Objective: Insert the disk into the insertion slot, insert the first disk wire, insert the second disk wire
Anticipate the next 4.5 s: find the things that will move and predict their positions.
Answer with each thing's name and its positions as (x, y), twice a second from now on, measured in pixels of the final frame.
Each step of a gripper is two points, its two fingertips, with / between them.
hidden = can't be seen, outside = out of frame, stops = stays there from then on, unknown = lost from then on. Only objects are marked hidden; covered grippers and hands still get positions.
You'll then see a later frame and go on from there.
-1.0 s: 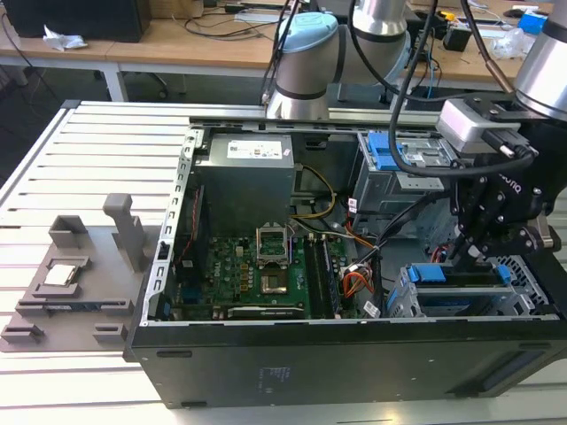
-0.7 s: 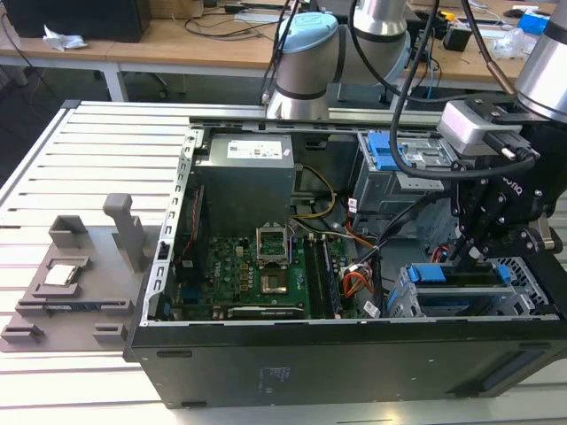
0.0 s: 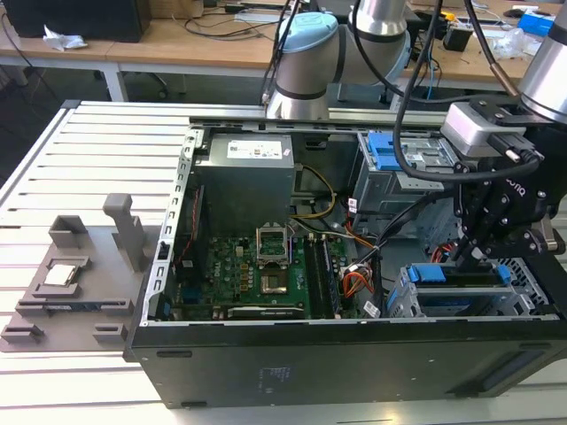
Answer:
gripper: (466, 255)/(468, 259) (465, 255)/(467, 259) (466, 254)/(469, 257) (466, 254)/(469, 258) (467, 258)/(470, 261) (468, 259)/(471, 262) (468, 261)/(470, 264) (467, 262)/(470, 265) (467, 257)/(473, 266) (478, 241)/(485, 250)

